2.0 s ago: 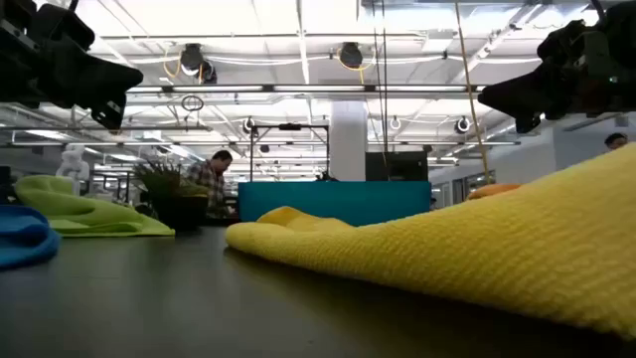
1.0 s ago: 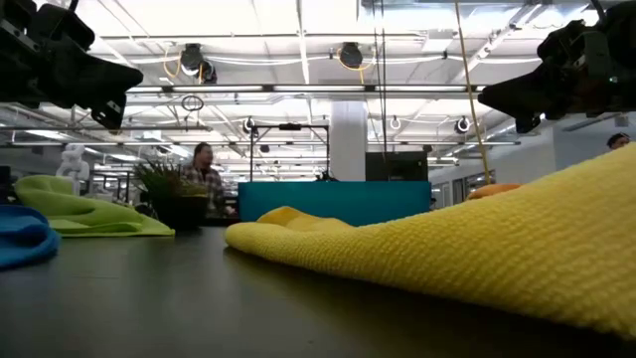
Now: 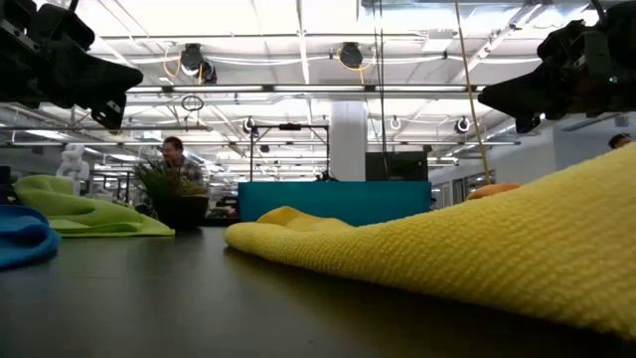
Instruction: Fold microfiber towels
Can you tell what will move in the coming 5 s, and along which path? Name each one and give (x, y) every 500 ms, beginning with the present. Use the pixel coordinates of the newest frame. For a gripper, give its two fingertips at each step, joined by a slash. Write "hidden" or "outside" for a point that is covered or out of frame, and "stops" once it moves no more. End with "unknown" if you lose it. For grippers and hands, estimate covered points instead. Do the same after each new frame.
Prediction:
left gripper: (142, 75)/(140, 80) (142, 75)/(140, 80) (142, 75)/(140, 80) (142, 75)/(140, 80) (142, 75)/(140, 80) (142, 75)/(140, 80) (148, 71)/(146, 76) (149, 39)/(147, 44) (170, 55)/(168, 60) (235, 57)/(233, 63) (254, 114)/(259, 114)

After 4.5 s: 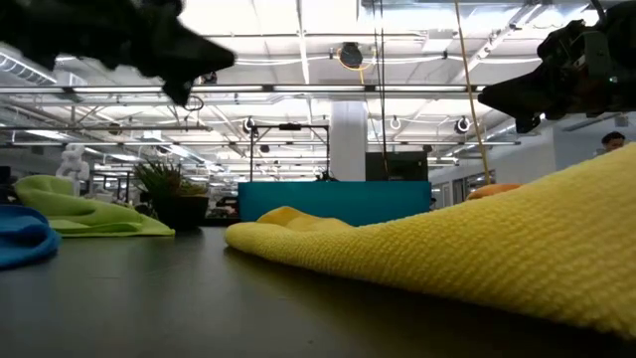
yellow microfiber towel: (477, 244) (477, 244) (477, 244) (477, 244) (477, 244) (477, 244) (477, 244) (471, 238) (445, 221) (415, 196) (353, 157)
left gripper: (235, 57)/(233, 63) (254, 114)/(259, 114) (273, 172)/(286, 166) (281, 202)/(291, 194) (282, 213)/(281, 206) (282, 224)/(270, 218) (278, 227)/(271, 222) (298, 194)/(296, 190) (338, 75)/(337, 71) (334, 17)/(334, 12) outside
right gripper: (478, 95)/(480, 100) (478, 95)/(480, 100) (478, 95)/(480, 100) (478, 95)/(480, 100) (478, 95)/(480, 100) (478, 95)/(480, 100) (477, 95)/(479, 100) (477, 93)/(479, 98) (477, 94)/(479, 99) (481, 82)/(482, 88) (500, 21)/(495, 30)

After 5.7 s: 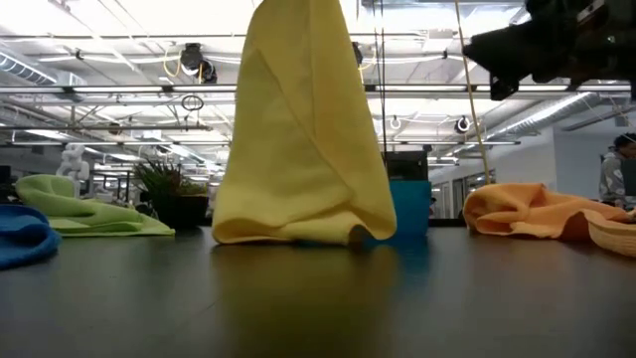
yellow microfiber towel: (304, 134) (304, 134) (304, 134) (302, 134) (301, 134) (304, 132) (306, 130) (310, 129) (314, 128) (318, 128) (331, 118)
right gripper: (471, 39)/(463, 51) (403, 69)/(404, 77) (336, 98)/(346, 103) (309, 121)/(325, 127) (300, 137)/(318, 141) (305, 125)/(321, 128) (311, 112)/(324, 115) (319, 101)/(330, 104) (330, 91)/(339, 94) (341, 82)/(349, 84) (348, 77)/(355, 79)

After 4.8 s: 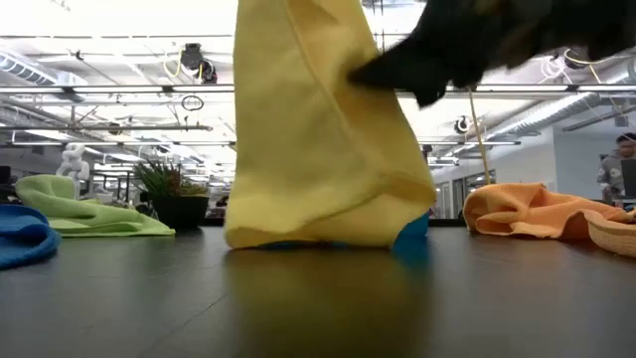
yellow microfiber towel: (320, 127) (348, 104) (343, 104) (333, 154) (334, 193) (334, 203) (337, 202) (344, 209) (350, 216) (353, 214) (343, 221)
left gripper: outside outside outside outside (240, 32)/(243, 29) (254, 76)/(257, 72) (244, 92)/(247, 88) (217, 120)/(220, 115) (189, 149)/(193, 143) (119, 161)/(125, 155) (0, 169)/(25, 154)
right gripper: (348, 77)/(355, 79) outside outside outside (462, 37)/(463, 35) (435, 90)/(433, 87) (451, 95)/(448, 92) (501, 118)/(497, 114) (551, 140)/(547, 136) (634, 144)/(634, 139) (634, 194)/(634, 184)

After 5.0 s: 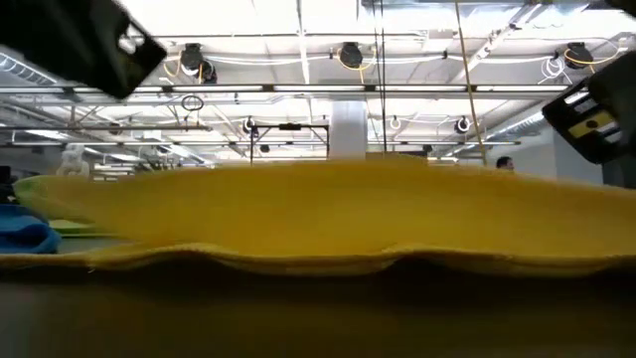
yellow microfiber towel: (343, 221) (338, 245) stops
left gripper: (0, 169)/(25, 154) (195, 93)/(203, 86) (273, 152)/(280, 147) (298, 108)/(302, 104) (294, 50)/(298, 45) (226, 23)/(230, 19) (173, 68)/(177, 61) (184, 102)/(187, 95) (221, 118)/(224, 112) (227, 137)/(231, 130) (232, 130)/(236, 124)
right gripper: (634, 194)/(634, 184) (527, 162)/(493, 174) (493, 213)/(462, 211) (475, 182)/(453, 184) (458, 118)/(455, 113) (466, 109)/(462, 103) (447, 155)/(442, 150) (422, 196)/(417, 191) (423, 168)/(418, 163) (461, 187)/(455, 182) (485, 208)/(477, 201)

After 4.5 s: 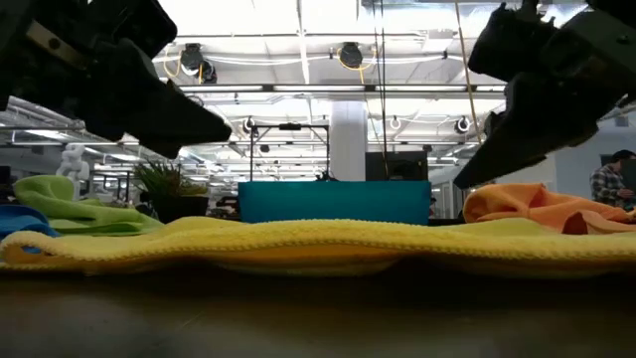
yellow microfiber towel: (338, 245) (339, 245) (341, 246) (365, 234) (388, 216) (393, 207) (390, 207) (384, 206) (377, 205) (369, 198) (360, 183)
left gripper: (227, 137)/(231, 130) (232, 130)/(236, 124) (237, 124)/(241, 118) (283, 92)/(284, 79) (336, 51)/(334, 32) (389, 56)/(381, 62) (418, 93)/(409, 101) (417, 111)/(412, 108) (409, 118)/(405, 114) (402, 110)/(400, 105) (398, 81)/(396, 76)
right gripper: (461, 187)/(455, 182) (485, 208)/(477, 201) (509, 229)/(499, 221) (475, 181)/(470, 176) (432, 118)/(431, 115) (417, 92)/(416, 89) (419, 89)/(418, 85) (441, 110)/(437, 104) (476, 148)/(467, 139) (505, 175)/(491, 162) (537, 190)/(515, 159)

